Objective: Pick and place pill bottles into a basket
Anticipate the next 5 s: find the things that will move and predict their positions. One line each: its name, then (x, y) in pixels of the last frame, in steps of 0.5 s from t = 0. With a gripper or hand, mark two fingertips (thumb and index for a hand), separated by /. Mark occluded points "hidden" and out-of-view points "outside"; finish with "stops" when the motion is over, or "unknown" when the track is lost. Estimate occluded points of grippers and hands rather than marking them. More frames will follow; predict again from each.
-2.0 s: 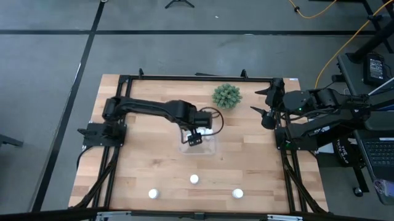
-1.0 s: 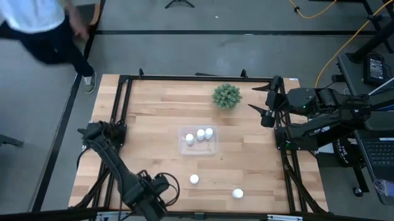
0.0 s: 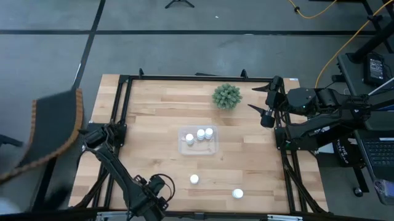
robot's left gripper: (148, 187)/(159, 198) (150, 188)/(161, 198) (151, 193)/(156, 197) (155, 196)/(155, 196) (165, 181)/(169, 186) (162, 166)/(172, 177) (165, 154)/(175, 167) (163, 160)/(173, 171) (164, 157)/(172, 167) (165, 160)/(170, 166) (166, 154)/(170, 160)

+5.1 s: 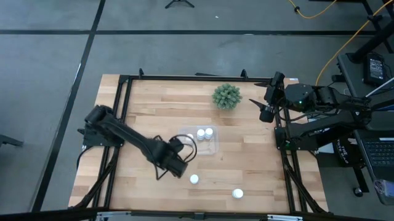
human hand: outside outside outside outside outside outside outside outside outside (50, 10)/(53, 16) (87, 7)/(88, 13)
robot's left gripper: (169, 152)/(174, 157) (189, 134)/(192, 141) (200, 136)/(201, 142) (197, 141)/(197, 148) (198, 141)/(198, 148) (197, 139)/(198, 151) (200, 124)/(204, 137) (190, 92)/(201, 103) (166, 60)/(181, 69) (159, 44)/(172, 55) (160, 47)/(174, 58)
robot's right gripper: (249, 99)/(254, 85) (250, 94)/(256, 80) (251, 94)/(257, 80) (251, 96)/(256, 82) (250, 97)/(256, 83) (250, 97)/(256, 83) (247, 101)/(252, 88) (240, 121)/(238, 107) (221, 125)/(218, 112) (205, 133)/(203, 119) (205, 125)/(204, 112)

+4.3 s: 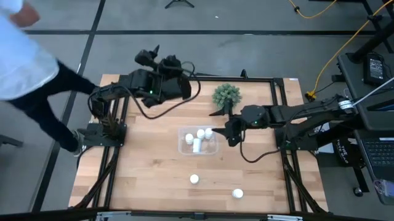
human hand: (35, 12)/(39, 18) (72, 8)/(74, 14) (110, 5)/(109, 11) (140, 2)/(137, 8) outside outside outside outside outside outside outside
robot's left gripper: (159, 46)/(173, 55) (162, 47)/(174, 58) (158, 46)/(173, 55) (161, 52)/(177, 60) (164, 56)/(179, 65) stops
robot's right gripper: (211, 130)/(209, 116) (204, 129)/(203, 115) (215, 129)/(209, 117) (215, 143)/(205, 138) (205, 147)/(194, 144) (204, 149)/(194, 146) (203, 150)/(193, 148) (200, 150)/(190, 148) (202, 151)/(192, 149) stops

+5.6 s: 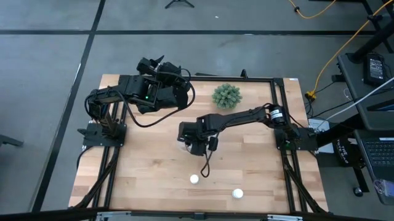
white pill bottle: hidden hidden hidden (185, 82) (187, 80) (184, 85) (178, 96) (172, 108) (169, 115) (166, 121) (163, 126)
robot's left gripper: (164, 56)/(179, 66) (163, 55)/(178, 65) (146, 45)/(164, 53) (127, 50)/(144, 58) (132, 72)/(147, 78) (143, 94)/(155, 104) (153, 113)/(158, 128) (154, 119)/(160, 134) (160, 113)/(167, 127) (170, 118)/(177, 133) (172, 120)/(176, 130)
robot's right gripper: (195, 149)/(189, 147) (188, 143)/(181, 139) (180, 123)/(176, 116) (178, 102)/(176, 94) (182, 84)/(179, 74) (190, 85)/(188, 76) (177, 77)/(175, 66) (168, 110)/(165, 100) (163, 122)/(160, 112) (160, 128)/(157, 119) (160, 132)/(157, 123)

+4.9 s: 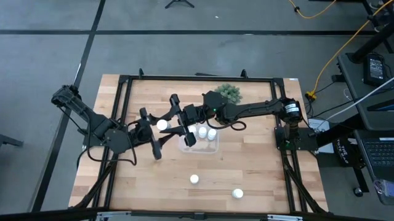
white pill bottle: (163, 125) (163, 127) (164, 129) (174, 132) (185, 133) (191, 131) (191, 130) stops
robot's left gripper: (172, 119)/(177, 132) (172, 122)/(175, 130) (171, 123)/(174, 131) (180, 128)/(183, 136) (192, 130)/(194, 137) (196, 129)/(198, 136) (195, 127)/(197, 134) (198, 125)/(199, 132) (199, 124)/(200, 131) (199, 124)/(201, 131) (198, 121)/(201, 131)
robot's right gripper: (160, 132)/(157, 122) (160, 133)/(156, 122) (168, 131)/(164, 118) (178, 127)/(176, 115) (191, 131)/(188, 120) (200, 128)/(197, 118) (200, 126)/(196, 116) (195, 132)/(191, 121) (195, 134)/(189, 117) (192, 135)/(187, 121) (191, 131)/(188, 124)

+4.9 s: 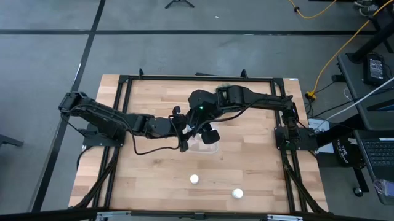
white pill bottle: (190, 127) hidden hidden hidden hidden hidden (215, 106) (227, 103) (212, 116) (194, 132) (189, 139)
robot's left gripper: (199, 122)/(200, 130) (193, 122)/(197, 133) (176, 106)/(181, 116) (170, 111)/(172, 124) (169, 115)/(170, 129) (167, 119)/(168, 133) (166, 118)/(168, 132) (165, 117)/(167, 130) (166, 114)/(168, 127) (166, 114)/(169, 127) (165, 119)/(167, 132)
robot's right gripper: (191, 132)/(188, 124) (195, 121)/(193, 113) (197, 123)/(195, 115) (184, 136)/(182, 130) (178, 140)/(177, 134) (189, 141)/(188, 135) (201, 122)/(199, 116) (231, 104)/(230, 97) (208, 114)/(208, 107) (189, 139)/(188, 133) (186, 142)/(186, 136)

